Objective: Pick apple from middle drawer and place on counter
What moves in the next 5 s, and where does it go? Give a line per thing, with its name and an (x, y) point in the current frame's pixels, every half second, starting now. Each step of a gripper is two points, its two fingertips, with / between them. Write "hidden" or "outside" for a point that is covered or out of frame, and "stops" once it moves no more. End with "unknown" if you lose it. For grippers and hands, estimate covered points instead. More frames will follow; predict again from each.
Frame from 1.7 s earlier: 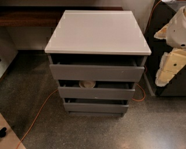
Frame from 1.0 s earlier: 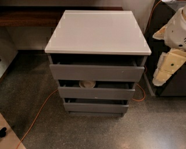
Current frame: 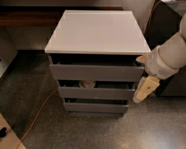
robot gripper: (137, 60)/(136, 101) (131, 66)/(131, 104) (125, 72)/(126, 107) (124, 74)/(124, 109) (120, 80)/(121, 113) (116, 85)/(118, 116) (114, 87)/(115, 118) (111, 89)/(113, 118) (111, 89)/(111, 117) (110, 89)/(110, 116) (109, 88)/(109, 114)

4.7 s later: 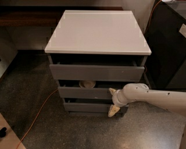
grey drawer: (96, 88) (96, 88) (96, 88) (96, 88) (96, 88) (96, 88) (96, 89) (96, 89) (96, 91) stops
white bowl: (87, 83) (87, 83) (87, 83) (87, 83) (87, 83) (87, 84) (87, 85) (87, 85) (87, 86) stops
robot gripper: (110, 89)/(110, 116) (109, 87)/(109, 113) (109, 86)/(108, 111) (108, 85)/(106, 108) (107, 85)/(105, 105) (105, 87)/(104, 98) (105, 88)/(105, 95) (105, 88)/(105, 95) (106, 90)/(105, 97) (106, 92)/(105, 100) (106, 92)/(105, 100)

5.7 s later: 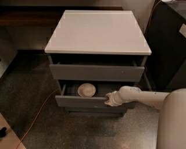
red apple: hidden (98, 83) (99, 83) (100, 81) (101, 81) (101, 81) (101, 81) (101, 80) (101, 80) (101, 80) (101, 83)
grey drawer: (96, 94) (96, 95) (96, 95) (96, 97) (96, 97) (96, 97) (96, 97) (96, 97) (96, 97) (96, 97) (96, 99)
white bowl: (87, 91) (86, 92) (87, 93) (86, 95) (86, 95) (86, 95) (86, 95) (86, 95) (86, 95) (86, 95) (86, 98)
robot gripper: (106, 95)/(105, 102) (106, 97)/(105, 104) (105, 99)/(105, 105) (106, 99)/(105, 106) (107, 93)/(105, 106) (107, 91)/(105, 102) (106, 90)/(105, 99) (105, 93)/(104, 99) (104, 96)/(103, 99) (103, 98)/(102, 100) (101, 102)/(101, 104)

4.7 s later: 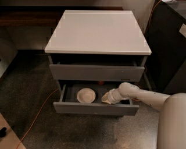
red apple: (101, 81) (101, 84) (101, 87) (101, 89) (101, 92) stops
grey drawer: (96, 97) (96, 99) (96, 101) (96, 103) (96, 105) (96, 107) stops
white bowl: (86, 96) (86, 99) (86, 103) (85, 106) (85, 109) (85, 111) stops
robot gripper: (102, 99)/(102, 101) (101, 103)/(101, 105) (101, 107)/(101, 109) (101, 111)/(101, 113) (102, 114)/(102, 117) (103, 117)/(103, 119) (103, 114)/(103, 117) (103, 109)/(103, 112) (106, 99)/(100, 111) (109, 91)/(97, 111) (108, 90)/(95, 108)

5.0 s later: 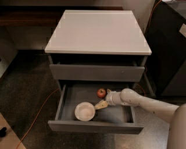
robot gripper: (108, 90)/(95, 108) (108, 88)/(94, 106) (108, 87)/(94, 104) (108, 87)/(94, 102) (106, 87)/(94, 99) (103, 89)/(96, 97) (103, 89)/(97, 99) (103, 90)/(97, 100) (101, 89)/(97, 102) (100, 87)/(97, 100) (100, 84)/(97, 98)

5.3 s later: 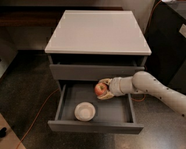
red apple: (101, 89) (101, 86) (101, 82) (100, 75) (100, 68) (99, 61) (97, 53) (96, 45) (97, 39) (96, 38) (96, 37)
robot gripper: (99, 82)/(97, 97) (99, 78)/(97, 94) (98, 74)/(97, 91) (97, 67)/(97, 85) (96, 59)/(96, 79) (94, 52)/(95, 71) (92, 44)/(94, 63) (92, 36)/(93, 56) (93, 30)/(93, 48) (93, 30)/(92, 48) (94, 29)/(91, 46)

